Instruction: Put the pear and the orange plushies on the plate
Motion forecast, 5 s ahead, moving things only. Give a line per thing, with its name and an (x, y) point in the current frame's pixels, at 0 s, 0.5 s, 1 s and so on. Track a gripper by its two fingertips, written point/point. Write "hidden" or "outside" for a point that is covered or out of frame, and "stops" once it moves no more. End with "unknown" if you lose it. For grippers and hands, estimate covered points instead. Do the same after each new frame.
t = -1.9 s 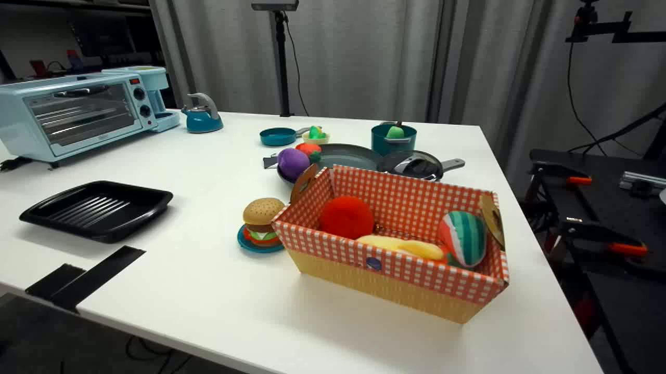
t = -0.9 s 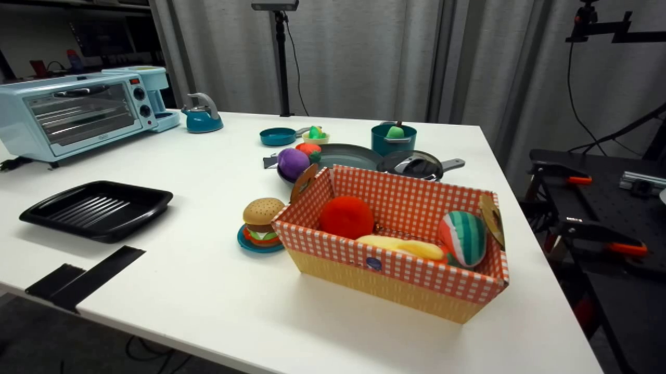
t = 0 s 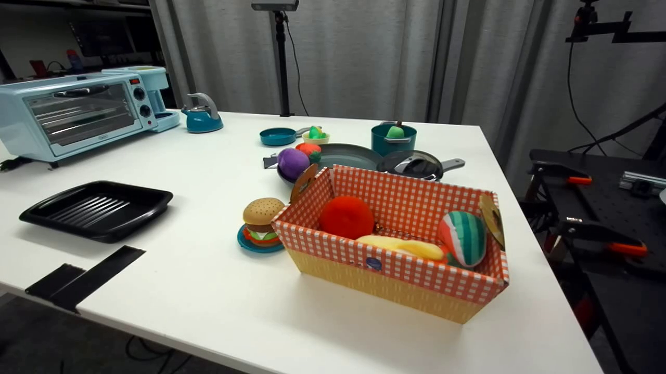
gripper: outside outside (455, 33)/(437, 35) (432, 65)/(404, 69) (416, 87)/(385, 90) (412, 103)/(380, 108) (406, 116)/(384, 120) (410, 121)/(383, 127) (404, 134)/(388, 137) (408, 132)/(385, 136) (400, 133)/(393, 135)

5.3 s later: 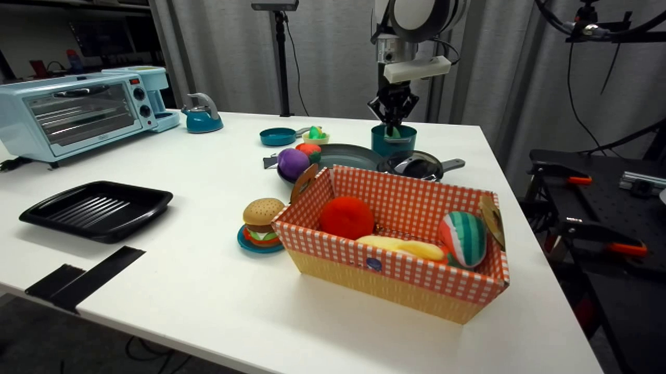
green pear plushie: (393, 137) (381, 118) (362, 79) (351, 99) (351, 129) (355, 162) stops
gripper: (395, 135)/(392, 135) (380, 111)/(377, 112) (365, 66)/(362, 67) (353, 91)/(351, 92) (358, 106)/(348, 112) (362, 100)/(340, 115) (365, 86)/(340, 103) (362, 73)/(330, 85) (373, 96)/(339, 105) (379, 103)/(352, 114) (376, 116)/(348, 129)

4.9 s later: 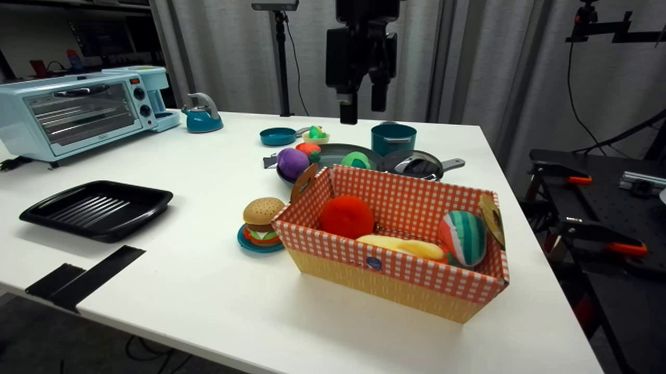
orange fruit plushie: (347, 220) (347, 220) (347, 220) (346, 219) (345, 217) (335, 202) (319, 178) (303, 154) (297, 115) (310, 102) (323, 117)
red checkered basket: (390, 241) (390, 241) (390, 241) (390, 239) (389, 236) (385, 235) (381, 235) (376, 235) stops
watermelon slice plushie: (462, 240) (462, 240) (462, 240) (460, 237) (458, 232) (454, 230) (449, 230) (445, 230) stops
yellow banana plushie: (399, 251) (399, 251) (399, 251) (398, 249) (397, 245) (394, 244) (390, 244) (385, 245) stops
gripper: (377, 112)/(350, 124) (360, 142)/(329, 157) (357, 164)/(322, 181) (370, 194)/(336, 214) (373, 201)/(343, 221) (355, 201)/(336, 212) (346, 200)/(339, 203) (320, 168)/(312, 169) (303, 100)/(295, 98) (322, 99)/(315, 97) (341, 107)/(322, 104)

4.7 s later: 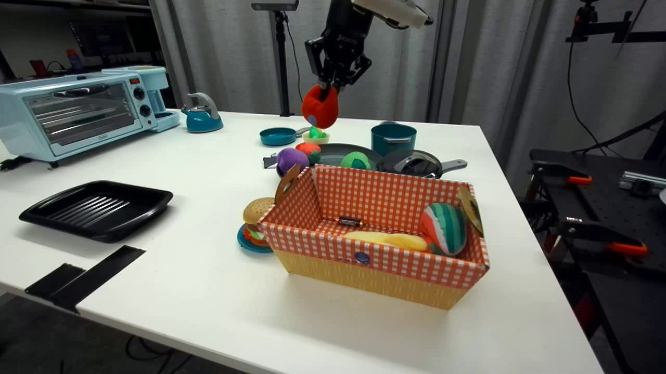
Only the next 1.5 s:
orange fruit plushie: (321, 107) (324, 126) (328, 146) (331, 161)
gripper: (331, 105)/(324, 103) (347, 107)/(319, 103) (357, 111)/(319, 105) (353, 115)/(312, 107)

